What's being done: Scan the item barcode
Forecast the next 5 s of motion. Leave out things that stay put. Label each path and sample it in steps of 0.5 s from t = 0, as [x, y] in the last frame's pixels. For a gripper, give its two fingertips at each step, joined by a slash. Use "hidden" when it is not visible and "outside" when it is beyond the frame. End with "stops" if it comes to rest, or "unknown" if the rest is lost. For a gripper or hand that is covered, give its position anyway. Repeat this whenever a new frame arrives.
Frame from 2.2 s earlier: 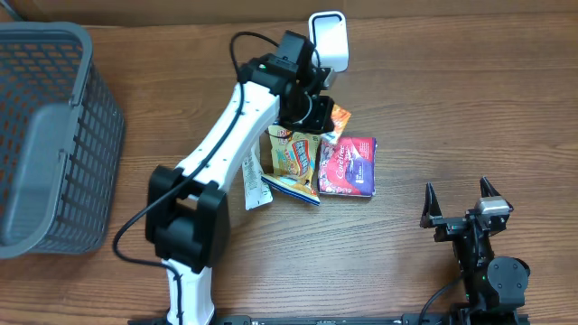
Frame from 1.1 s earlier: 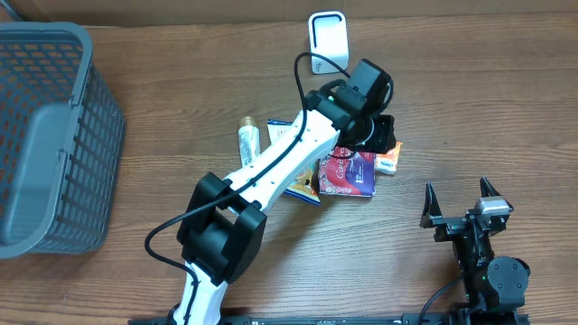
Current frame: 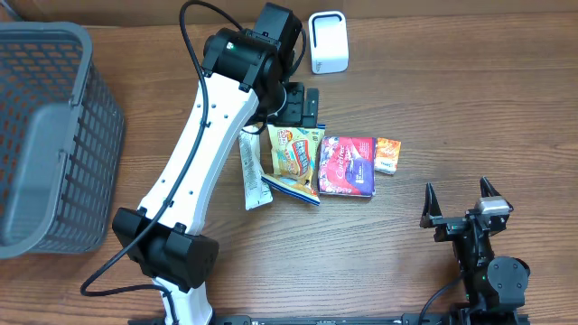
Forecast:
robot's left gripper: [257, 121]/[306, 121] [208, 114]/[255, 104] stops
robot's right gripper: [429, 184]/[480, 179] [425, 183]/[477, 168] [405, 211]/[452, 175] [415, 167]/[465, 140] [372, 160]/[393, 133] [399, 141]/[438, 148] [405, 122]/[446, 130] [403, 121]/[430, 137] [394, 149]/[409, 160] [389, 154]/[405, 164] [388, 162]/[404, 173]

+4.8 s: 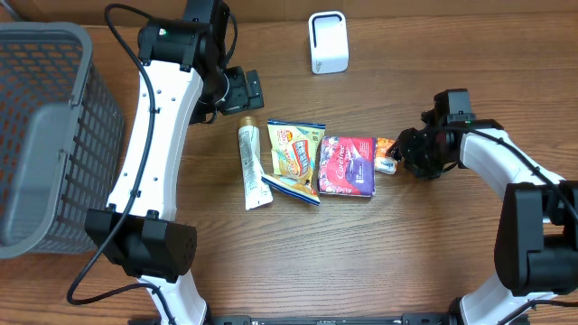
small orange packet: [386, 155] [385, 155] [382, 154] [391, 146] [381, 135] [367, 123] [355, 109] [356, 98] [355, 96] [351, 81] [348, 50]
robot's right gripper: [388, 155]/[405, 166] [384, 159]/[399, 168] [387, 162]/[388, 162] [399, 155]/[399, 155] [405, 153]/[405, 153] [370, 133]/[370, 133] [366, 118]/[366, 118] [366, 110]/[366, 110] [366, 109]/[366, 109] [364, 104]/[364, 104] [390, 46]/[390, 46]

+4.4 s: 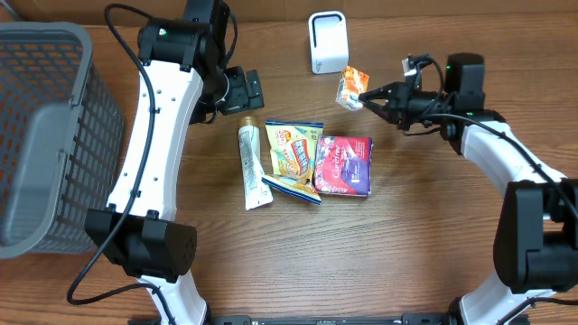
small orange packet: [352, 88] [348, 56] [345, 25] hidden hidden hidden hidden hidden hidden hidden hidden
robot's right gripper: [360, 100]/[360, 100] [393, 59]/[393, 59] [358, 33]/[358, 33] [344, 33]/[344, 32] [338, 43]/[338, 43] [380, 23]/[380, 23] [505, 52]/[506, 52] outside outside [560, 81]/[567, 117] [415, 104]/[438, 127]

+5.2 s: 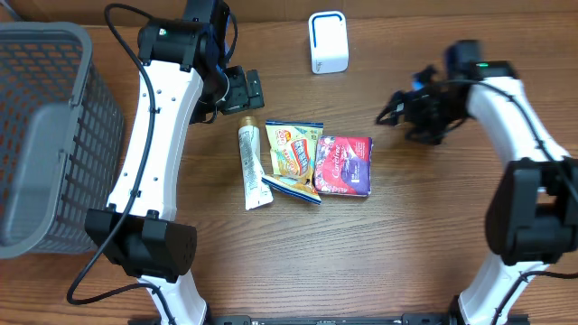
yellow snack bag: [293, 161] [293, 161] [293, 161] [293, 161] [293, 161] [293, 162] [294, 165] [294, 166] [279, 171] [267, 174] [264, 173]
white tube with gold cap: [254, 164] [254, 164] [254, 164] [254, 164] [254, 164] [253, 165] [245, 164] [238, 163] [229, 163] [223, 163] [223, 163]
robot's left gripper: [208, 117]/[255, 105] [208, 117]/[255, 105] [209, 112]/[256, 99] [220, 104]/[265, 89] [288, 149]/[313, 148] [296, 161]/[296, 161] [248, 173]/[248, 173] [297, 137]/[297, 137] [297, 156]/[297, 156] [284, 129]/[284, 129] [304, 164]/[320, 162]
robot's right gripper: [375, 124]/[402, 137] [355, 138]/[384, 144] [379, 124]/[414, 140] [405, 104]/[437, 123] [405, 99]/[437, 118] stops

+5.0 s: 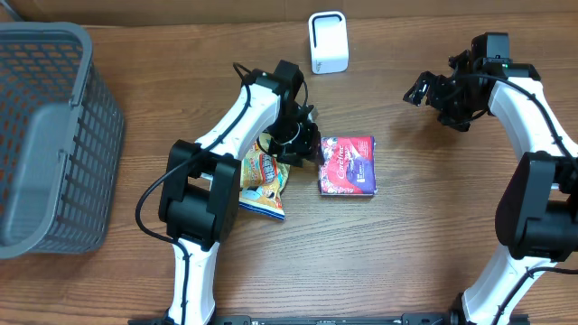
pink and purple Carefree pack: [348, 165] [349, 165] [350, 165] [350, 165] [350, 165] [350, 165] [348, 163] [334, 151] [279, 127] [234, 111] [243, 126]
robot's left gripper: [304, 164]/[320, 162] [324, 167]/[330, 165] [328, 166]/[328, 166] [310, 139]/[310, 139] [301, 139]/[329, 136] [319, 159]/[336, 156] [328, 162]/[340, 159] [327, 160]/[327, 160] [269, 117]/[269, 117] [227, 99]/[227, 99] [235, 127]/[236, 127]

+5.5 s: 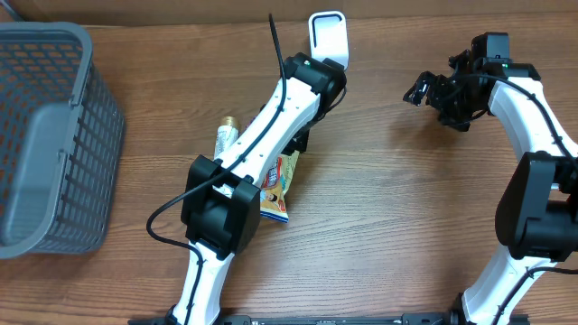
pink and purple Carefree pack: hidden [270, 159] [270, 159] [270, 159] [270, 159] [269, 157] [307, 140] [348, 137] [362, 142] [362, 151] [362, 151]
robot's left gripper: [260, 145]/[270, 149] [310, 165]/[319, 167] [236, 103]/[269, 97] [203, 93]/[246, 78] [194, 94]/[235, 77] [193, 94]/[234, 77] [193, 94]/[234, 77] [193, 94]/[235, 77] [215, 95]/[246, 85] [266, 114]/[307, 110] [308, 145]/[342, 141]
robot's right gripper: [405, 99]/[437, 118] [405, 99]/[437, 118] [392, 92]/[417, 113] [305, 121]/[332, 129] [281, 132]/[309, 137] [287, 141]/[296, 144] [324, 129]/[324, 129] [376, 122]/[386, 130] [376, 129]/[397, 143] [385, 127]/[415, 149] [436, 101]/[462, 128]

